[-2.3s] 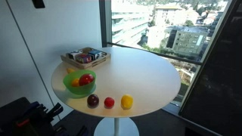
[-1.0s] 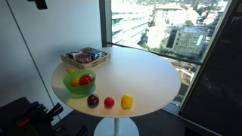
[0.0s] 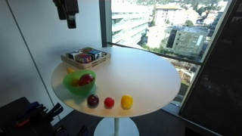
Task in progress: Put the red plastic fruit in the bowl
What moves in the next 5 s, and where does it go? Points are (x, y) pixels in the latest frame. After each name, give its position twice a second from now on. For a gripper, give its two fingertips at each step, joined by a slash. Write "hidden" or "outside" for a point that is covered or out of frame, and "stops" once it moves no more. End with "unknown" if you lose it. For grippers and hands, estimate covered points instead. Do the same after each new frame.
gripper: (71, 29)/(63, 21) (78, 45)/(72, 35) (91, 53)/(85, 44) (94, 55)/(88, 45) (94, 57)/(88, 48) (102, 67)/(98, 56) (107, 79)/(105, 68) (111, 92)/(107, 80) (112, 100)/(108, 87) (111, 104)/(108, 90) (112, 107)/(109, 93)

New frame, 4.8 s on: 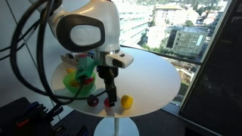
small red plastic fruit: (109, 102) (109, 102) (109, 102) (109, 102) (110, 99) (110, 96) (107, 85) (100, 77) (90, 70) (80, 67) (73, 68)
gripper: (112, 106)/(108, 92) (111, 108)/(108, 94) (111, 109)/(108, 95) (111, 110)/(109, 98) (112, 107)/(111, 100) (113, 102)/(111, 95) (111, 91)/(108, 85) (104, 79)/(101, 74) (94, 70)/(91, 67) (84, 70)/(80, 67) (77, 72)/(72, 69)

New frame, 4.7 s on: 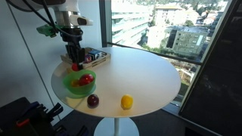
small red plastic fruit: (76, 67) (71, 69) (72, 71) (76, 79) (80, 84) stops
gripper: (80, 70)/(76, 67) (75, 73)/(70, 70) (77, 74)/(72, 71) (78, 76)/(72, 73) (79, 77)/(70, 71) (81, 74)/(72, 68) (82, 65)/(73, 60) (85, 52)/(76, 47) (81, 47)/(72, 43) (78, 46)/(67, 42) (80, 44)/(69, 41)

